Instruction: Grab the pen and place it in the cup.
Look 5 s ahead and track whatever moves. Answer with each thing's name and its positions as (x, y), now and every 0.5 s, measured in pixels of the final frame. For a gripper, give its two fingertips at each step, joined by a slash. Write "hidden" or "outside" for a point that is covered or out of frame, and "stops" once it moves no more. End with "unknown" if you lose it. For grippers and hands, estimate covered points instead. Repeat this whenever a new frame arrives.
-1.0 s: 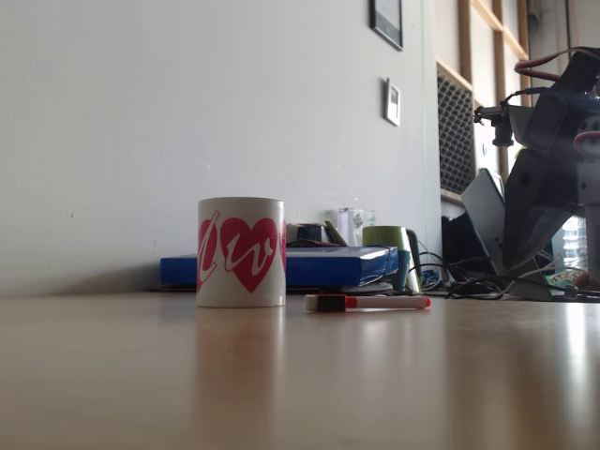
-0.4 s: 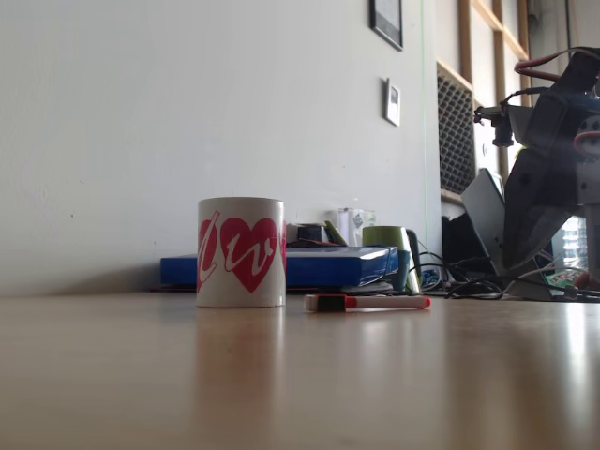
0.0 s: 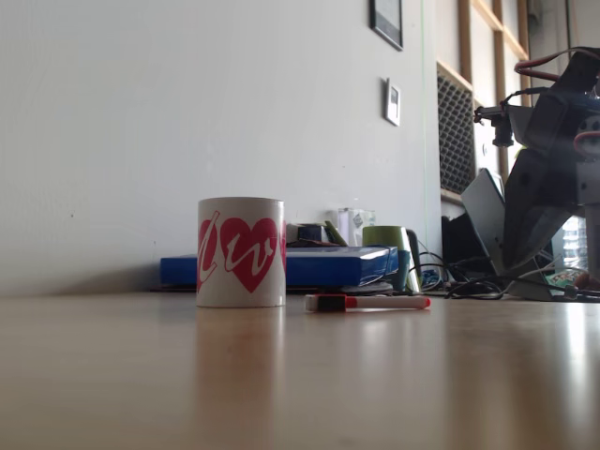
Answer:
gripper: (511, 262)/(511, 262) (511, 262)/(511, 262) (511, 262)/(511, 262) (511, 262)/(511, 262) (511, 263)/(511, 263) (487, 248)/(487, 248) (414, 233)/(415, 230) (408, 275)/(401, 273) (378, 295)/(372, 290) (387, 315)/(380, 311) (391, 316)/(385, 312)

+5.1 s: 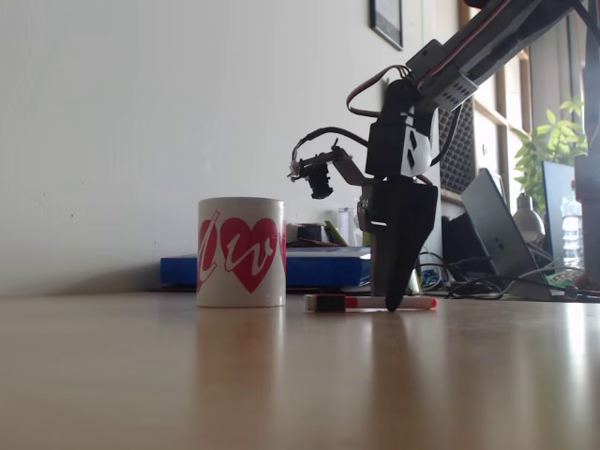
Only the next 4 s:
red and white marker pen: (370, 303) (377, 303) (345, 198) (289, 98) (265, 107) (251, 143) (239, 172) (240, 189) (239, 249)
gripper: (392, 316)/(385, 313) (398, 319)/(396, 318) (353, 231)/(353, 230) (286, 98)/(288, 98) (250, 115)/(253, 116) (249, 167)/(252, 167) (234, 174)/(236, 174) (236, 178)/(238, 178) (234, 178)/(246, 179)

